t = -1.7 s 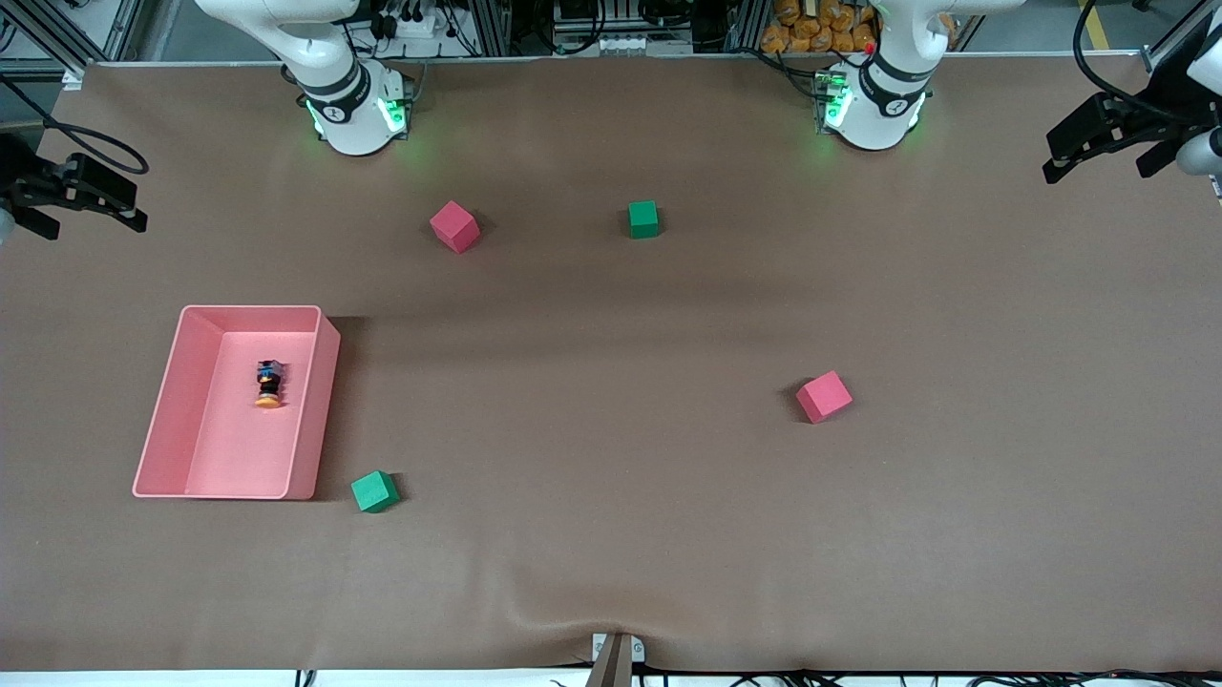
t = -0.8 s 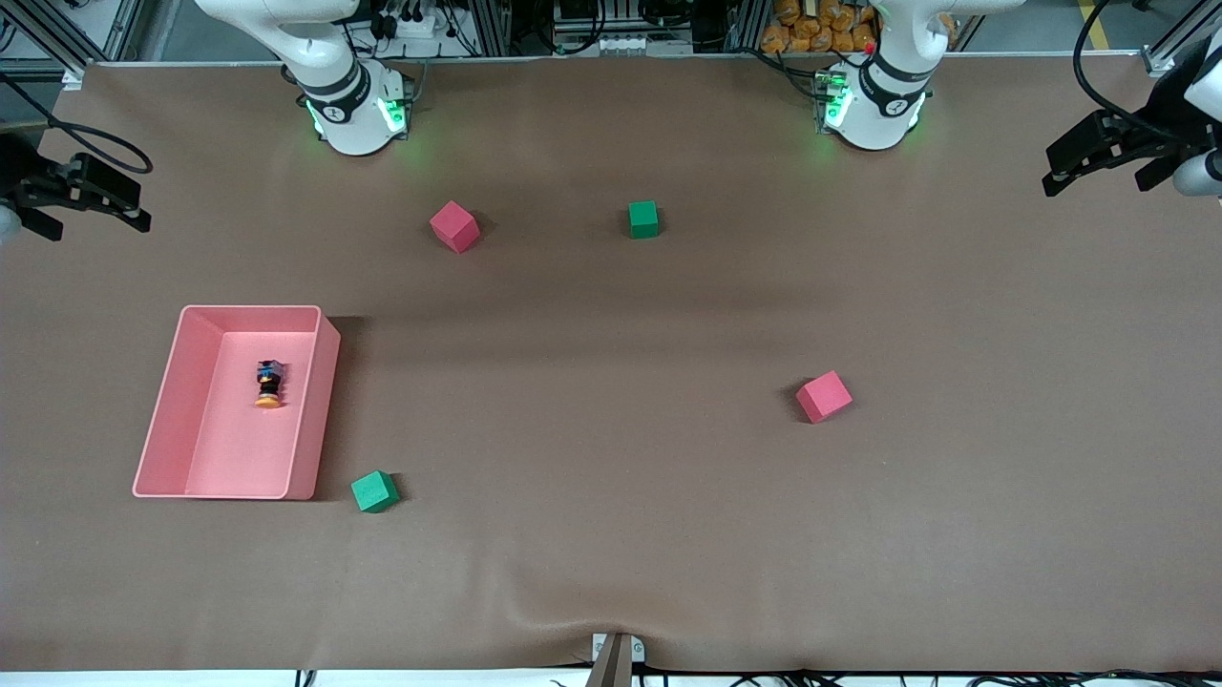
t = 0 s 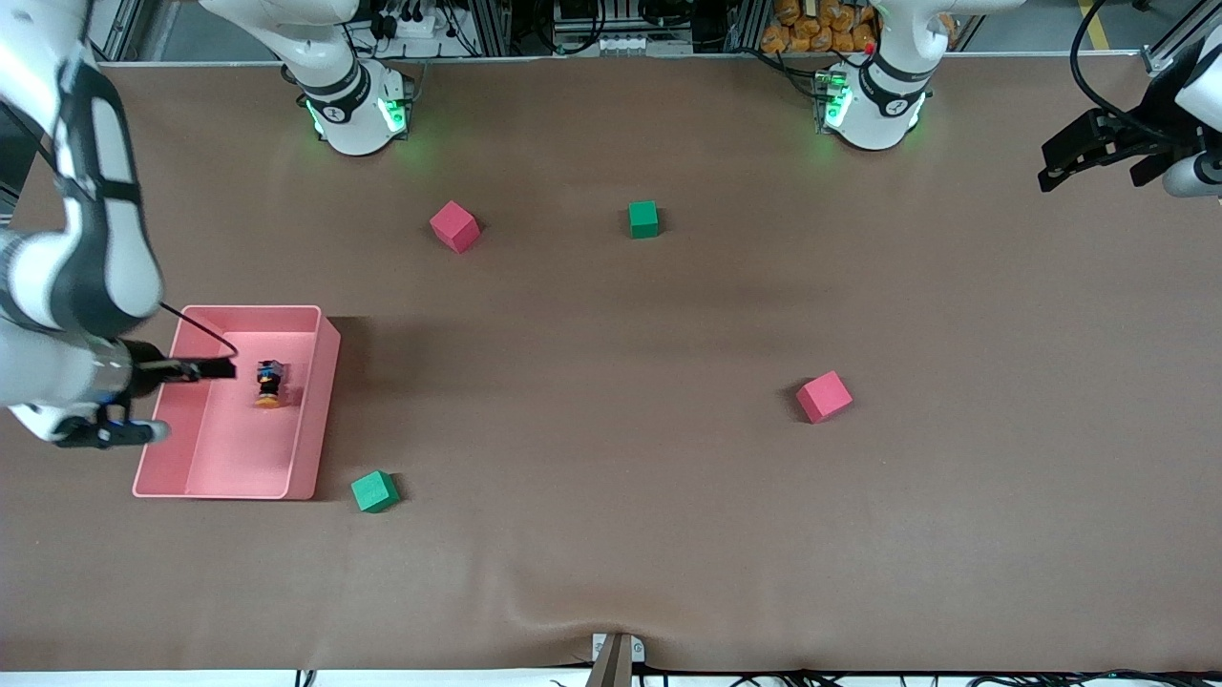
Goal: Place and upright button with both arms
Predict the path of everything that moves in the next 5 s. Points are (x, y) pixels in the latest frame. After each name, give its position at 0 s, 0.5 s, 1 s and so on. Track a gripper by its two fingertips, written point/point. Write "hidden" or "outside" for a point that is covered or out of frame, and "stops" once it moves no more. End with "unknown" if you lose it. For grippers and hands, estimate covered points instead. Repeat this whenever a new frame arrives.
black push button with orange cap: (269, 384) (269, 384) (269, 384) (267, 385) (249, 385) (299, 382) (475, 386) (614, 380) (655, 365) stops
robot's right gripper: (173, 374)/(230, 371) (206, 401)/(257, 395) (235, 397)/(279, 394) (249, 397)/(279, 393) (246, 399)/(262, 396) (254, 392)/(271, 390) (491, 400)/(511, 400) (616, 389)/(634, 388) (652, 368)/(670, 365) (646, 375)/(669, 372) (626, 376)/(678, 374)

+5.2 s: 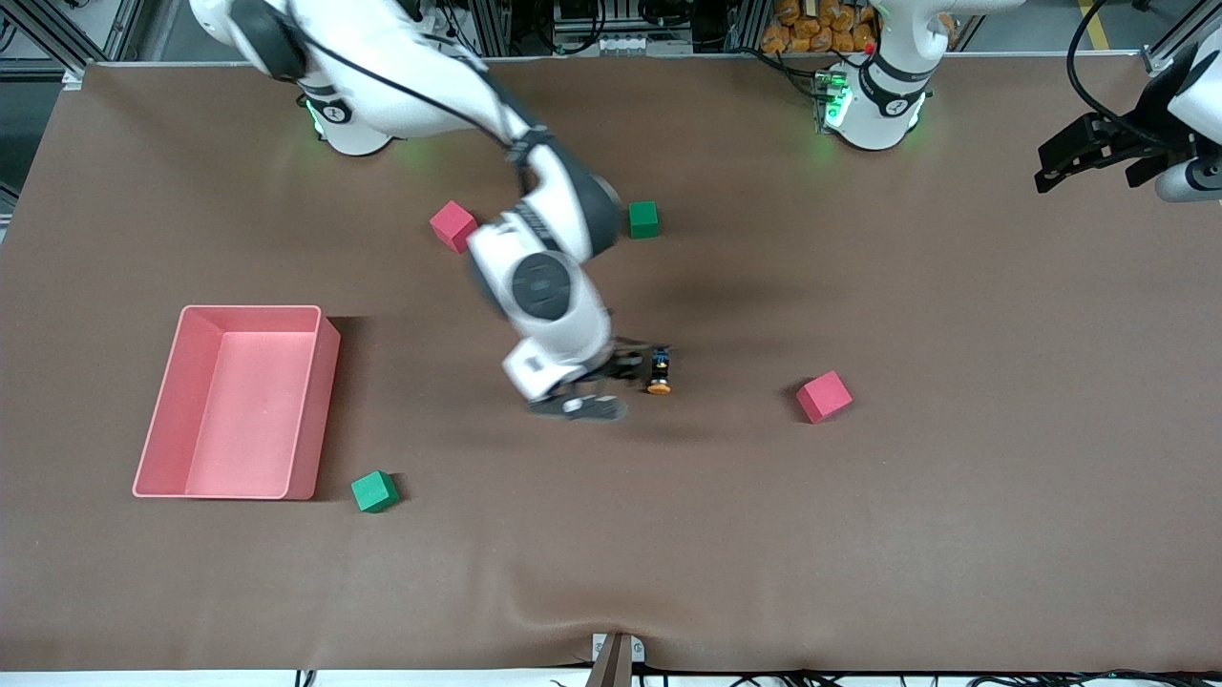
robot's left gripper: (1042, 186)/(1126, 179) (1046, 186)/(1130, 179) (1048, 186)/(1132, 179) (1026, 183)/(1111, 179) (940, 207)/(1020, 210) (752, 282)/(817, 281) (665, 332)/(719, 331) (644, 345)/(694, 344) (642, 351)/(686, 352) (643, 352)/(682, 352) (647, 356)/(675, 356)
robot's right gripper: (571, 377)/(627, 381) (354, 368)/(416, 384) (133, 322)/(204, 332) (82, 254)/(149, 266) (47, 252)/(119, 258) (38, 235)/(114, 236) (63, 239)/(137, 243) (46, 237)/(120, 243) (12, 233)/(92, 238) stops

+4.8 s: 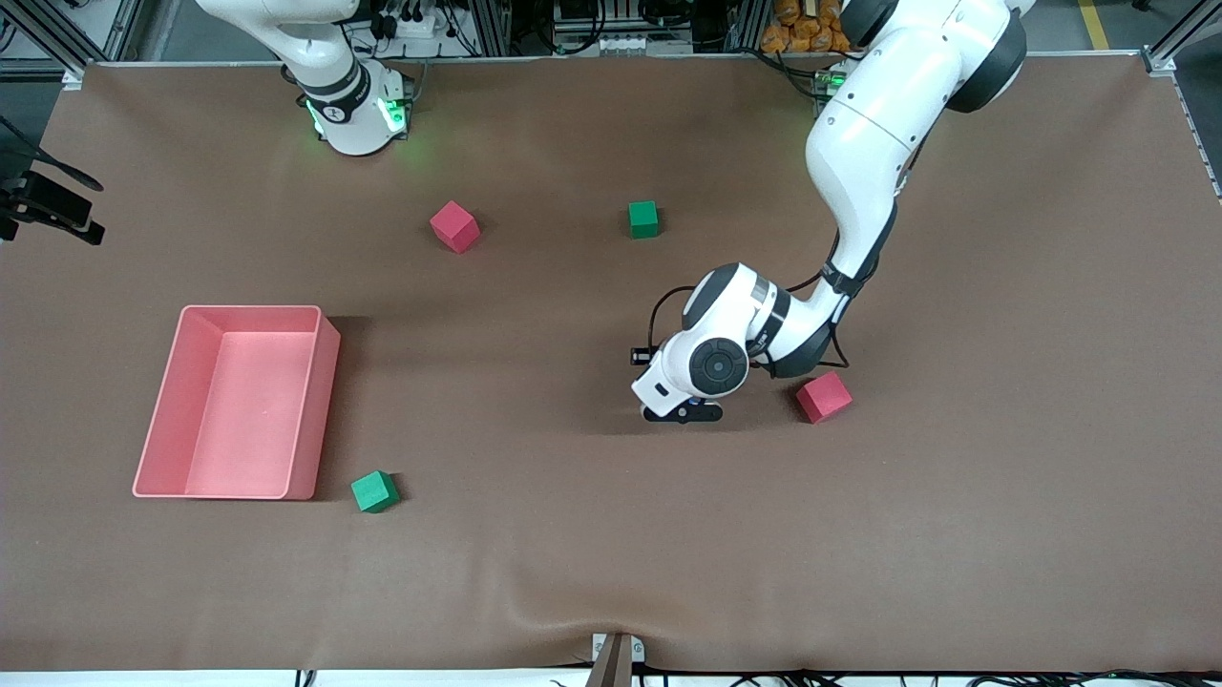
robot's left gripper: (645, 355)/(679, 355) (650, 357)/(669, 357) (634, 365)/(651, 362) (587, 355)/(605, 350) (577, 360)/(595, 355) (576, 385)/(594, 382) (577, 399)/(595, 398) (569, 393)/(597, 392) (526, 350)/(574, 340) (521, 305)/(568, 284) (593, 279)/(650, 247)
robot's right gripper: (17, 233)/(97, 237) (17, 233)/(98, 237) (18, 232)/(98, 236) (19, 231)/(99, 235) (20, 230)/(100, 234) (21, 230)/(101, 234) (20, 230)/(99, 234) (54, 235)/(133, 234) stops

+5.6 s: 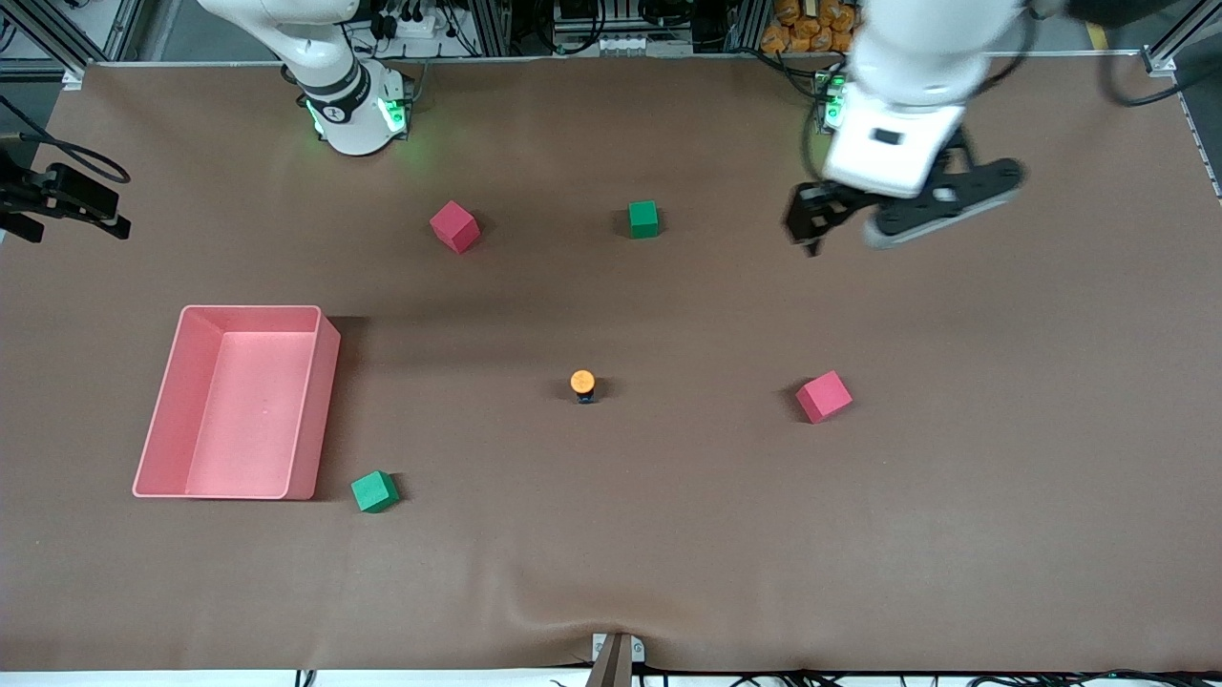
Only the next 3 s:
robot's left gripper: (811, 250)/(886, 221) (999, 224)/(1081, 197) (1107, 198)/(1189, 172) (1138, 188)/outside (1087, 179)/(1174, 162) (1074, 188)/(1162, 173) (1075, 192)/(1163, 176)

